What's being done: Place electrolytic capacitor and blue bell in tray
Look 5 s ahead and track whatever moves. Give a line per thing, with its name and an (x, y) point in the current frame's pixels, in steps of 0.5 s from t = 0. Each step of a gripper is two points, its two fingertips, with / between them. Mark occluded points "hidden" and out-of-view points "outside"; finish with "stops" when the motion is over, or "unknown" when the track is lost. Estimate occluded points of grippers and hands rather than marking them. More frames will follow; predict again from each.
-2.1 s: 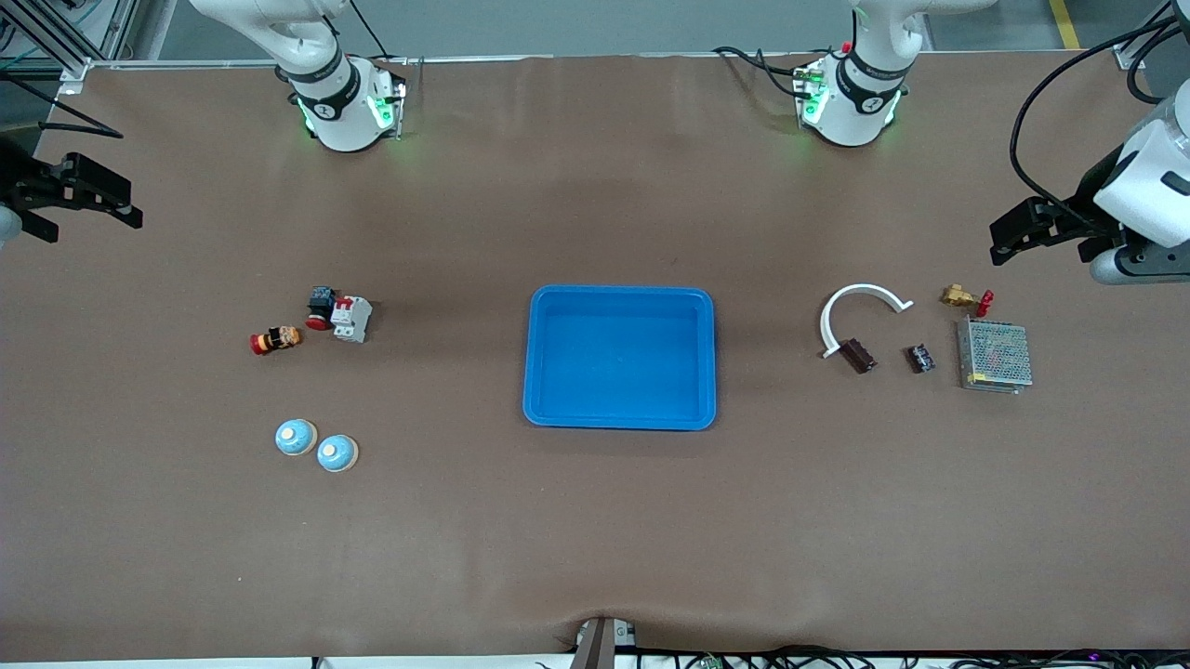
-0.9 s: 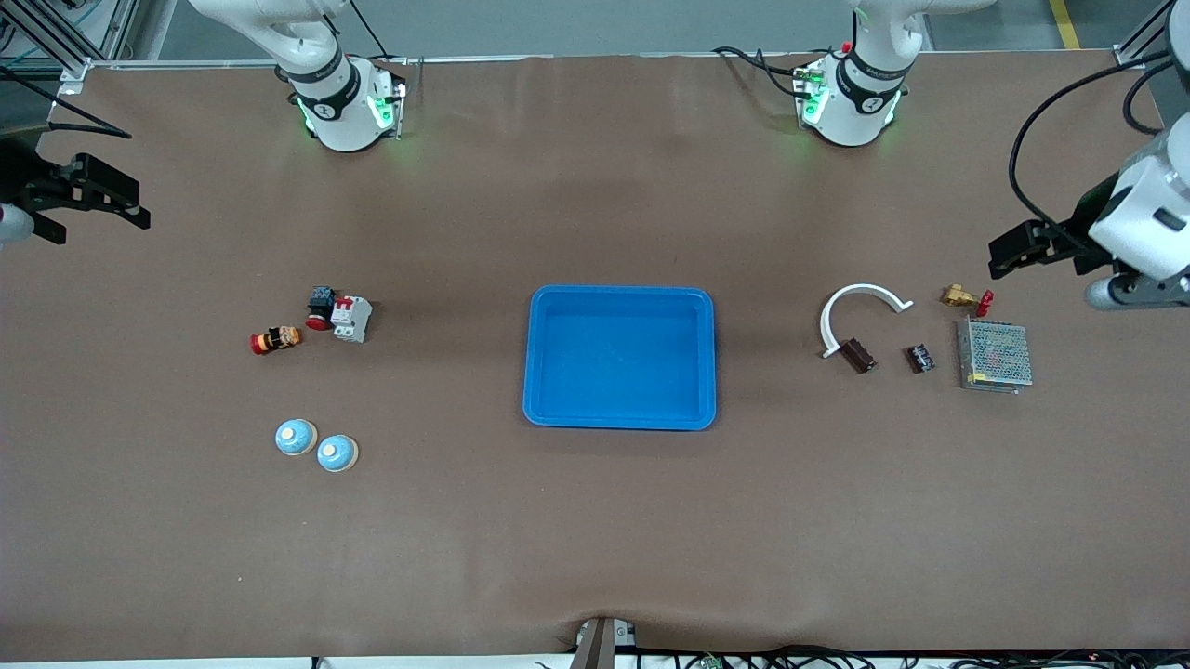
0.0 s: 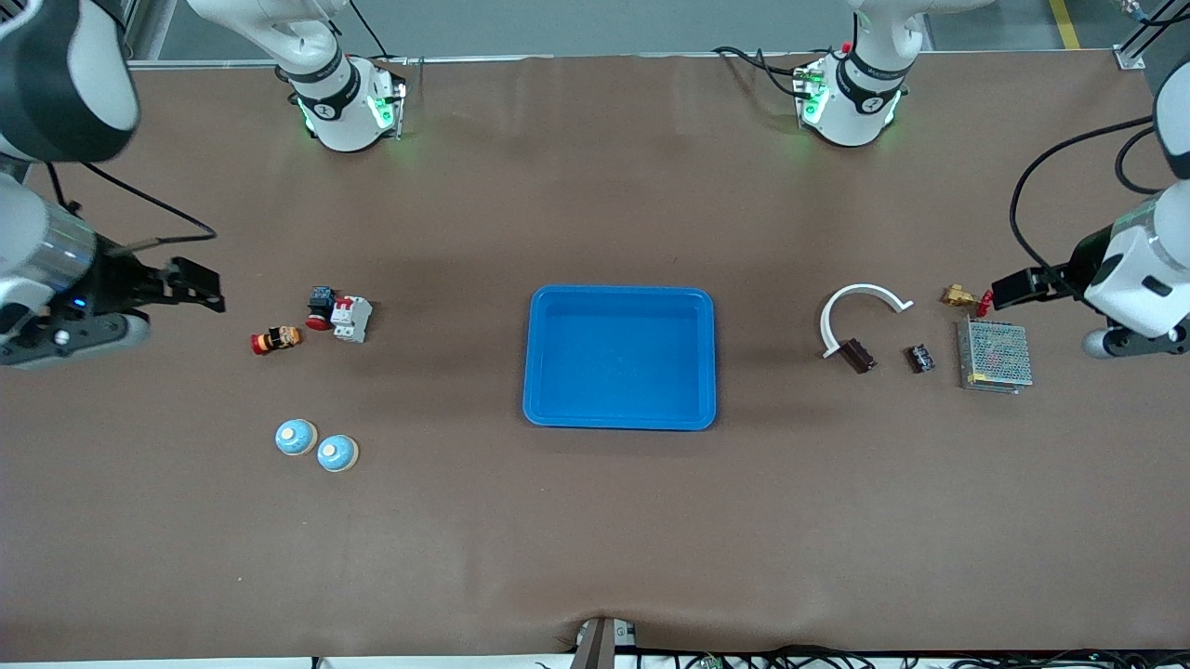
short black capacitor: (920, 359) (920, 359) (920, 359) (920, 359) (920, 359) (920, 359) (920, 359) (920, 359) (921, 361) (925, 373) (876, 371)
robot's left gripper: (998, 302)/(1070, 292) (958, 340)/(1020, 326) (936, 350)/(987, 335) (938, 351)/(981, 338) (927, 359)/(959, 347) (919, 357)/(950, 346) (909, 358)/(937, 347) (904, 359)/(930, 349) (909, 358)/(924, 352) (914, 374)/(931, 368) (865, 370)/(882, 364)
robot's right gripper: (150, 322)/(220, 305) (212, 352)/(276, 333) (227, 386)/(286, 357) (261, 405)/(311, 366) (284, 424)/(326, 383) (289, 439)/(330, 397) (295, 451)/(332, 409) (297, 461)/(333, 418) (299, 470)/(334, 427) (313, 474)/(345, 430) (316, 478)/(346, 433)

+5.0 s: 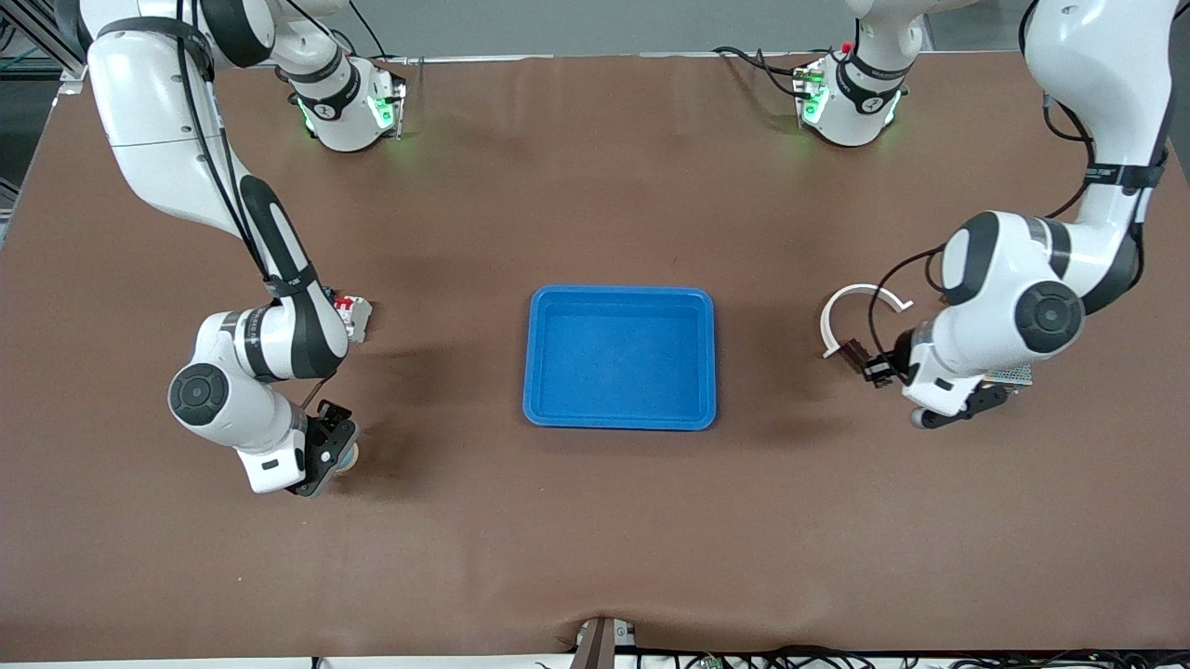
light blue bell: (337, 453) (337, 453) (337, 453) (337, 453) (337, 453) (337, 453) (339, 455) (352, 450) (393, 431) (457, 402) (512, 375)
short black capacitor: (878, 372) (783, 351) (701, 338) (669, 338) (667, 338) hidden (682, 333) stops
robot's left gripper: (866, 370)/(884, 364) (785, 350)/(802, 343) (704, 334)/(719, 324) (675, 334)/(688, 324) (672, 332)/(686, 322) (666, 344)/(693, 324) (699, 365)/(743, 335) (815, 381)/(865, 355) (885, 378)/(933, 354) (869, 367)/(911, 344) (857, 359)/(889, 341)
robot's right gripper: (316, 478)/(346, 433) (315, 479)/(344, 434) (318, 477)/(346, 432) (320, 477)/(347, 432) (324, 477)/(351, 432) (327, 475)/(350, 436) (330, 472)/(349, 441) (333, 470)/(353, 439) (372, 442)/(402, 418) (447, 400)/(483, 387) (487, 376)/(523, 367)

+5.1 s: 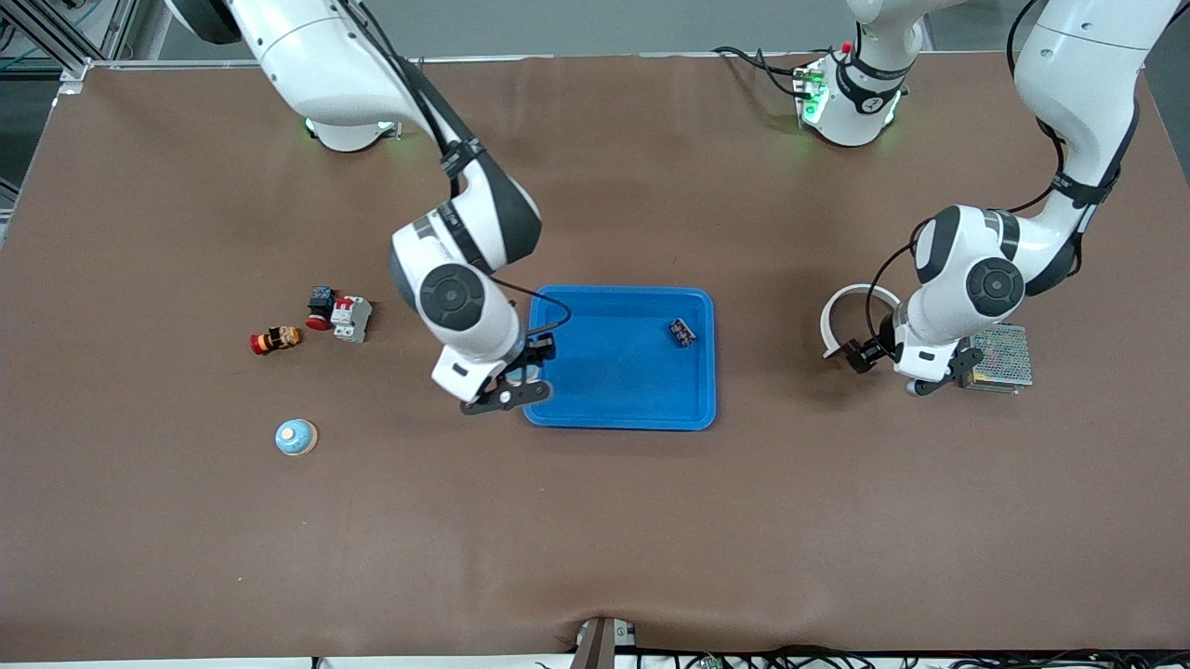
light blue bell: (526, 368) (558, 346) (569, 333) stops
dark brown capacitor: (857, 355) (857, 355) (856, 358) (838, 364) (799, 366) (753, 367) (707, 368) (689, 378) (675, 388) stops
robot's left gripper: (855, 360)/(884, 342) (847, 359)/(872, 343) (851, 358)/(864, 350) (837, 368)/(851, 360) (789, 365)/(804, 357) (742, 362)/(758, 354) (705, 368)/(719, 359) (665, 368)/(678, 357) (671, 385)/(682, 373) (666, 387)/(678, 374) (658, 414)/(688, 377)
robot's right gripper: (503, 369)/(538, 361) (538, 349)/(573, 342) (554, 333)/(588, 326) (556, 332)/(588, 326) (554, 334)/(586, 327) (555, 335)/(586, 329) (550, 335)/(591, 327) (545, 332)/(592, 323) (520, 304)/(572, 292) (408, 354)/(461, 330) (282, 416)/(328, 377)

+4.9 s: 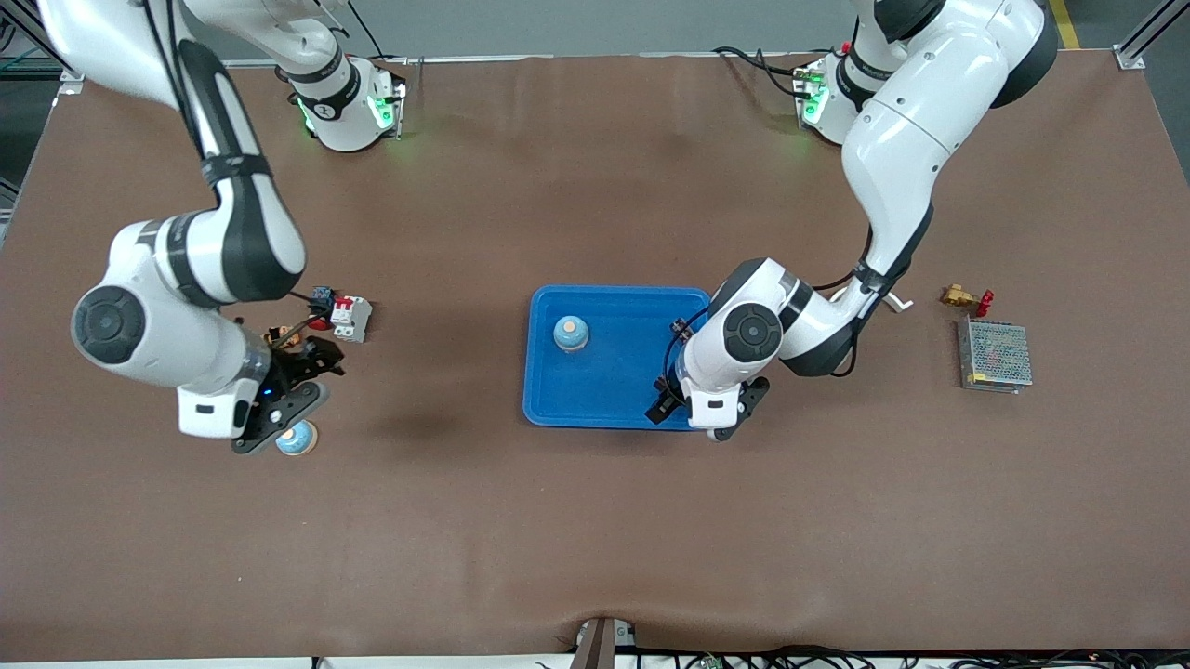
robot's left gripper: (656, 410)/(685, 377) (680, 421)/(716, 384) (766, 434)/(812, 402) (860, 421)/(917, 397) (943, 372)/(1013, 356) (980, 337)/(1054, 317) (996, 320)/(1069, 300) (1006, 287)/(1083, 265) (1010, 275)/(1093, 260) (1037, 260)/(1121, 254) (1044, 249)/(1128, 242)
robot's right gripper: (292, 409)/(338, 372) (268, 445)/(311, 404) (245, 468)/(281, 424) (261, 472)/(294, 426) (271, 469)/(302, 425) (272, 462)/(301, 418) (274, 460)/(303, 417) stops

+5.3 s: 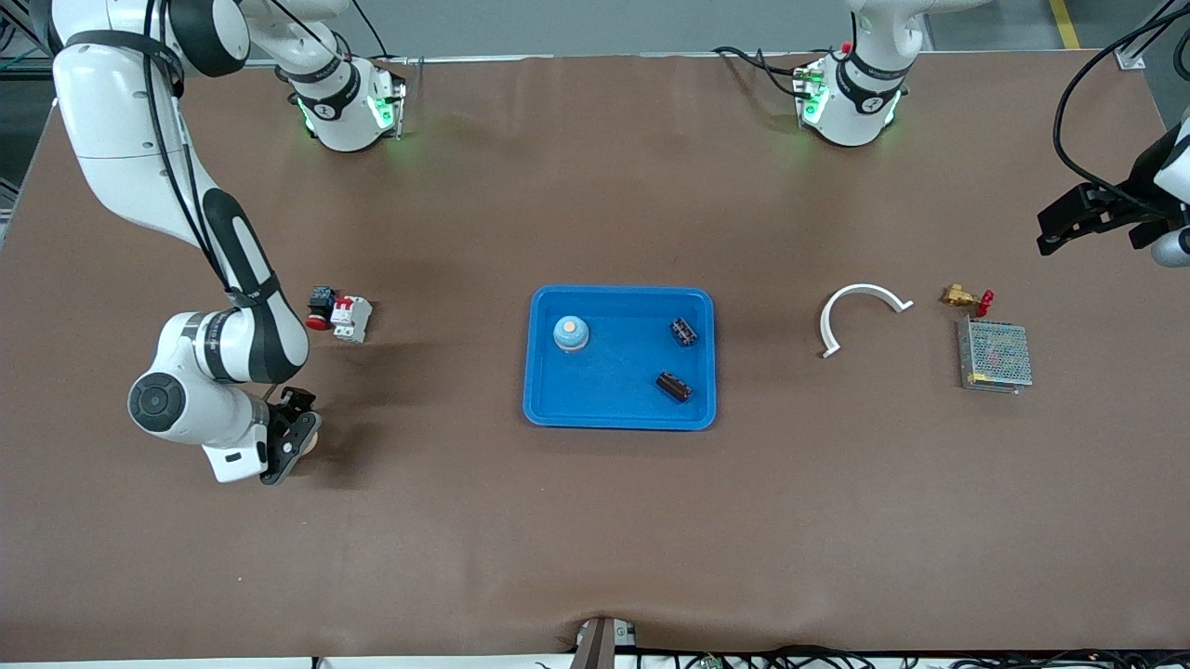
light blue bell: (296, 437) (301, 438) (306, 440) (319, 440) (399, 413) (482, 386) (530, 379) (562, 377) (567, 383) stops
robot's right gripper: (283, 457)/(311, 414) (286, 454)/(310, 418) (295, 453)/(316, 423) (306, 452)/(331, 425) (382, 419)/(414, 397) (465, 384)/(501, 370) (521, 373)/(558, 365) (546, 375)/(583, 371) (548, 384)/(583, 381) stops

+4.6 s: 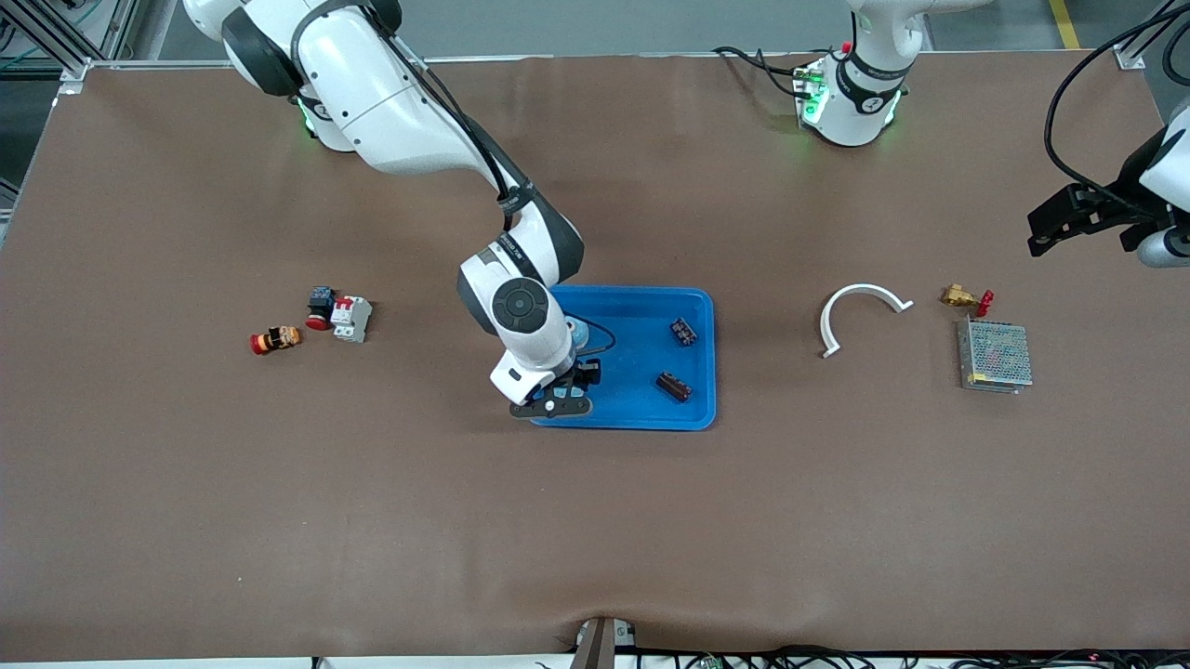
robot's right gripper: (551, 388)/(585, 385) (552, 388)/(585, 385) (546, 389)/(590, 385) (543, 387)/(593, 383) (520, 347)/(575, 342) (441, 280)/(506, 273) (341, 238)/(410, 225) (223, 228)/(292, 215) (138, 237)/(206, 228) (132, 237)/(202, 228) (118, 232)/(189, 223)

